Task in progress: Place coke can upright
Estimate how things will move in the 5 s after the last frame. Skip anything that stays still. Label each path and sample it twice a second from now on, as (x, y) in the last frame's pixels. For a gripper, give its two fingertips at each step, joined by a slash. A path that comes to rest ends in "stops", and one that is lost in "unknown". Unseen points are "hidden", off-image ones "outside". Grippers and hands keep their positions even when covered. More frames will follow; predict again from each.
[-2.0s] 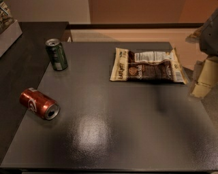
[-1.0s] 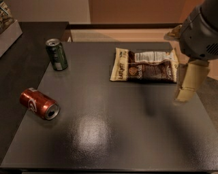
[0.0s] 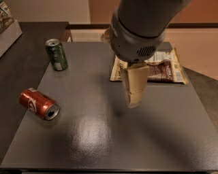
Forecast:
robot gripper: (102, 38)/(132, 107) (77, 42)/(120, 104) (61, 49)/(113, 103) (50, 57)/(108, 103) (38, 67)/(106, 103) (34, 69)/(104, 101) (22, 76)/(98, 95) (11, 89)/(87, 91) (6, 99)/(80, 89) (5, 108)/(74, 87) (4, 117)/(68, 85)

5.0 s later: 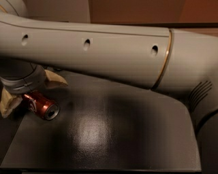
red coke can: (40, 104) (40, 104) (40, 104) (40, 104) (40, 103) (34, 103) (29, 103) (30, 103) (29, 101) (29, 100) (33, 99)
robot gripper: (4, 117)/(68, 85) (10, 120)/(69, 85) (22, 120)/(65, 93) (33, 119)/(59, 102) (32, 118)/(57, 103) (22, 116)/(51, 105) (12, 114)/(46, 107) (12, 111)/(46, 111) (11, 105)/(42, 112) (11, 104)/(41, 112) (16, 101)/(45, 111)

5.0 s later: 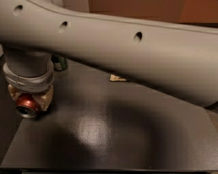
red coke can: (33, 99) (42, 95) (51, 91) (61, 86) (67, 83) (70, 81) (75, 79) (78, 78) (80, 81) (83, 84) (86, 86)
robot gripper: (16, 101)/(45, 111) (24, 96)/(51, 109) (34, 92)/(59, 106) (43, 86)/(68, 102) (48, 82)/(72, 99) (52, 79)/(74, 98) (59, 72)/(76, 94) (64, 68)/(75, 93) (68, 70)/(74, 96) (72, 71)/(72, 99) (78, 73)/(73, 101)

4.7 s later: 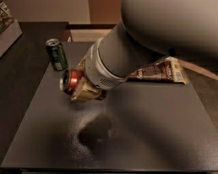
red coke can: (84, 85) (87, 87) (93, 81) (93, 74) (92, 71) (92, 70) (91, 72) (90, 76) (87, 80) (84, 83) (82, 88)
robot gripper: (74, 72)/(72, 101) (80, 74)/(73, 101) (88, 67)/(77, 92) (88, 59)/(76, 83) (88, 56)/(76, 79) (90, 55)/(76, 77) (90, 58)/(77, 78) (90, 62)/(77, 81) (87, 66)/(74, 83) (85, 70)/(71, 86) (83, 74)/(68, 91)

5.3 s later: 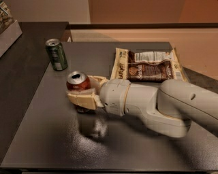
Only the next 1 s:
red coke can: (80, 92) (80, 95) (81, 97)
robot gripper: (82, 78)/(67, 93) (82, 80)/(67, 97) (83, 83)/(67, 99)

